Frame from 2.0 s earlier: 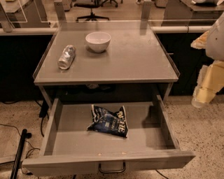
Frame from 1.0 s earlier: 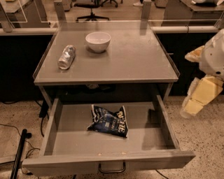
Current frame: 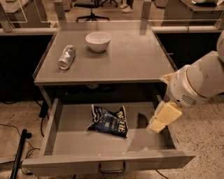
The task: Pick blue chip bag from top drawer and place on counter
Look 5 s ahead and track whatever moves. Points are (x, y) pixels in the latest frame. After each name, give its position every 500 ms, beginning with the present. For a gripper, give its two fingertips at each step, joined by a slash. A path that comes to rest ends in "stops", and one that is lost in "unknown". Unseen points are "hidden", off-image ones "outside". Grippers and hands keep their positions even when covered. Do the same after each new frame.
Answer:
blue chip bag: (109, 122) (109, 122) (109, 122) (109, 122) (109, 122) (109, 122) (109, 122) (109, 122) (109, 122) (105, 125) (104, 126)
robot gripper with yellow fingers: (150, 131)/(161, 78) (138, 130)/(146, 81) (129, 130)/(139, 85) (122, 130)/(135, 89) (117, 134)/(131, 95) (111, 135)/(127, 99) (105, 136)/(123, 102) (103, 139)/(121, 105) (101, 142)/(120, 108) (103, 137)/(113, 116) (104, 131)/(109, 121)

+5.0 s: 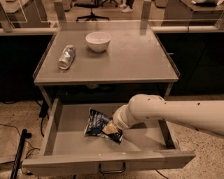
blue chip bag: (104, 126) (105, 124) (109, 118) (115, 111) (120, 103) (124, 96) (128, 79) (128, 63) (129, 47) (127, 51) (125, 54)
robot gripper with yellow fingers: (104, 131)/(109, 121) (104, 127)/(109, 120) (109, 121)/(114, 114) (114, 115)/(120, 105) (119, 108)/(125, 96) (124, 100)/(131, 87) (127, 84)/(136, 70) (127, 68)/(136, 55) (128, 52)/(136, 39) (126, 55)/(134, 43) (125, 58)/(132, 48)

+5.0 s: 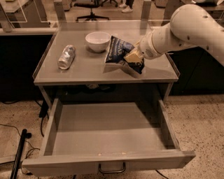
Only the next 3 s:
robot gripper with yellow fingers: (125, 58)/(132, 48) (124, 59)/(131, 49) (122, 58)/(129, 48) (122, 60)/(129, 50) (122, 60)/(129, 50) (121, 64)/(131, 47) (118, 74)/(137, 41)

